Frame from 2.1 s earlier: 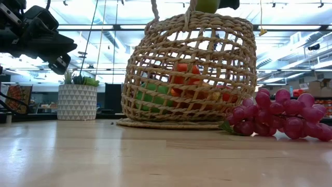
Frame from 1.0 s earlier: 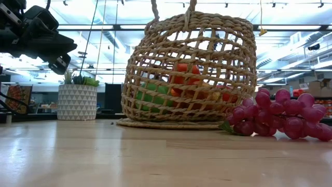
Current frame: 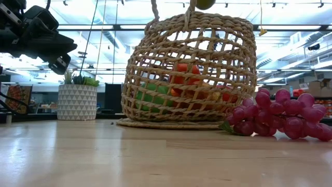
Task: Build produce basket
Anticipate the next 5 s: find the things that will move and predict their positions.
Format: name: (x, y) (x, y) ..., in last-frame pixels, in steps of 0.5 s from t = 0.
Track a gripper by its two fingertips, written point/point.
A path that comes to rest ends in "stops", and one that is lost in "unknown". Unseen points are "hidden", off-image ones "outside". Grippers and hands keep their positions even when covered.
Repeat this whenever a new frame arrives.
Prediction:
green pear: (203, 0) (213, 8) (212, 26) (206, 43) (225, 74) (232, 82) stops
robot's right gripper: outside outside/(210, 9) (200, 14)/(216, 35) (191, 32)/(210, 52) (193, 32)/(212, 56) outside outside outside outside outside outside

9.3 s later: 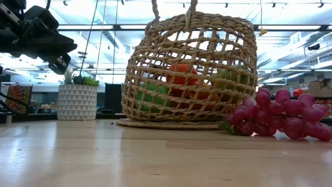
orange-red peach: hidden hidden hidden hidden hidden (184, 38) (186, 72) hidden hidden hidden hidden
robot's right gripper: outside outside outside outside outside (187, 44)/(180, 34) (192, 60)/(185, 51) (175, 1)/(179, 10) outside outside outside

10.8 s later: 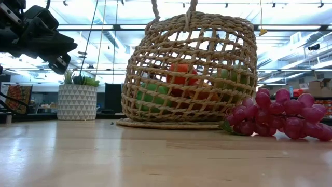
yellow bell pepper: hidden hidden hidden hidden hidden hidden hidden (193, 0) (190, 17) (189, 56) (185, 69)
red bell pepper: (182, 80) (182, 80) (182, 80) (182, 80) (182, 80) (182, 80) (182, 80) (182, 80) (182, 80) (180, 81) (168, 83)
green bell pepper: (154, 98) (154, 98) (154, 98) (154, 98) (154, 98) (154, 98) (154, 98) (154, 98) (154, 98) (154, 98) (147, 97)
robot's right gripper: outside outside outside outside outside outside outside outside (192, 21)/(184, 12) (193, 61)/(182, 54) (191, 49)/(184, 41)

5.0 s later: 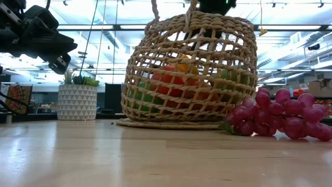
yellow bell pepper: (185, 69) (192, 76) stops
red bell pepper: (168, 83) (166, 98) stops
robot's right gripper: (191, 49)/(184, 41) (200, 6)/(207, 8) (225, 25)/(237, 29) (239, 59)/(252, 61) (244, 79)/(256, 79) (251, 94)/(257, 91) (249, 103)/(261, 99) (241, 104)/(254, 104) (238, 90)/(249, 91) (244, 93)/(259, 92) (246, 103)/(261, 101)

